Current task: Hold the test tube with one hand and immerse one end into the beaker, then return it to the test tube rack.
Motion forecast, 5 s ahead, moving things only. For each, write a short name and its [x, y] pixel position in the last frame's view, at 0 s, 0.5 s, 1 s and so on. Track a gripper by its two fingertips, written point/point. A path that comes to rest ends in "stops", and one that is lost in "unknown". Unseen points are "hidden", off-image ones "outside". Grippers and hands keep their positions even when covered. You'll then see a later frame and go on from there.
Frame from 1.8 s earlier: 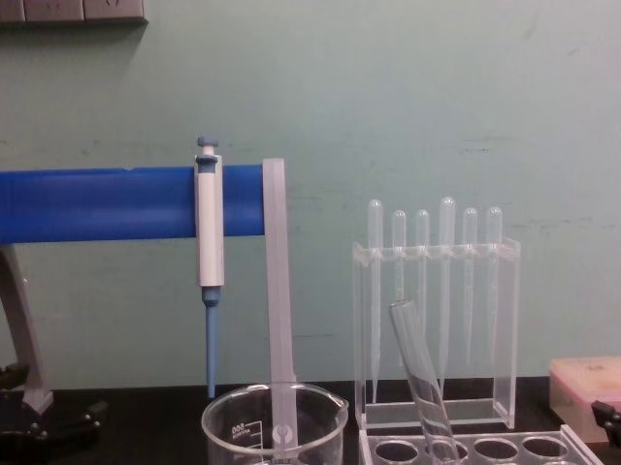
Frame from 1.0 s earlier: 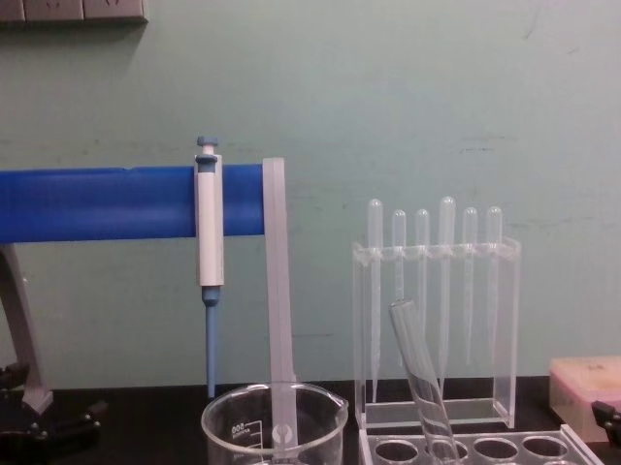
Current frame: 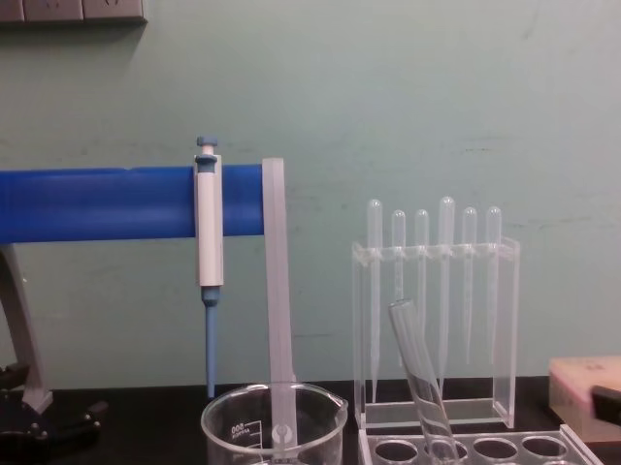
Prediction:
glass test tube: [434, 418] [434, 418] [434, 418] [434, 418] [444, 381] [467, 281] [476, 241] stops
robot's right gripper: [600, 403]/outside [428, 381]/[484, 331] [377, 392]/[429, 347] [382, 378]/[412, 352] [400, 337]/[414, 327] [448, 179]/[463, 175] [460, 157]/[476, 154] stops

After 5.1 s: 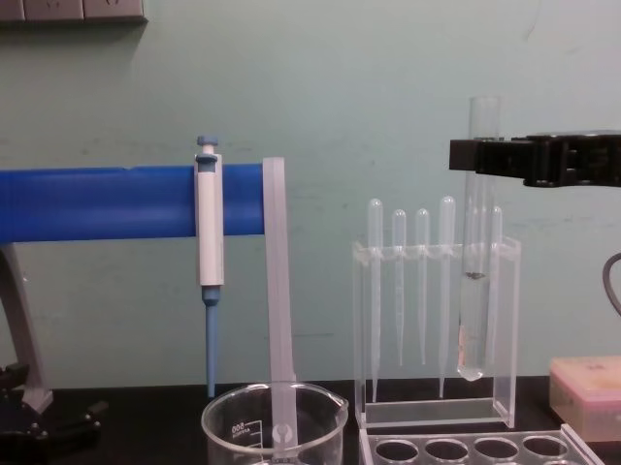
glass test tube: [477, 239] [477, 239] [458, 236] [357, 229] [272, 277] [271, 365] [276, 390] [279, 405] stops
robot's right gripper: [460, 157]/[475, 154] [460, 157]/[475, 154] [457, 157]/[472, 154] [320, 137]/[337, 135] [247, 190]/[264, 185] [243, 305]/[261, 295] [250, 341]/[267, 330] [256, 336]/[273, 325] stops

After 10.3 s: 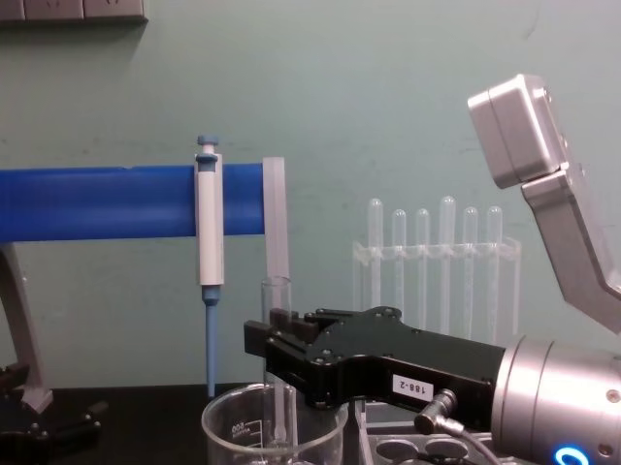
glass test tube: [279, 405] [287, 320] [294, 235] [337, 228] [404, 273] [456, 314] [446, 339] [450, 360] [449, 390] [446, 410] [439, 418]
robot's right gripper: [255, 336]/[272, 325] [253, 311]/[270, 301] [250, 156]/[268, 150] [366, 107]/[382, 103] [439, 185]/[455, 180] [431, 232]/[446, 226] [422, 258]/[437, 252] [424, 280]/[440, 274] [422, 313]/[437, 306] [422, 347]/[437, 339] [407, 321]/[444, 301]

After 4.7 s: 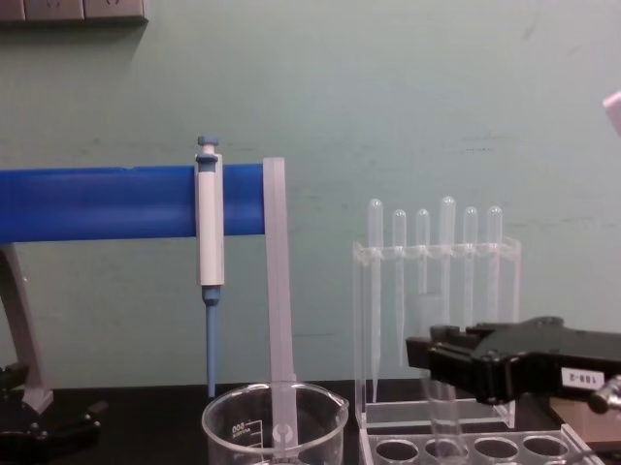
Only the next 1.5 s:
robot's right gripper: [418, 352]/[436, 341] [442, 286]/[492, 263] [617, 366]/outside [590, 389]/outside

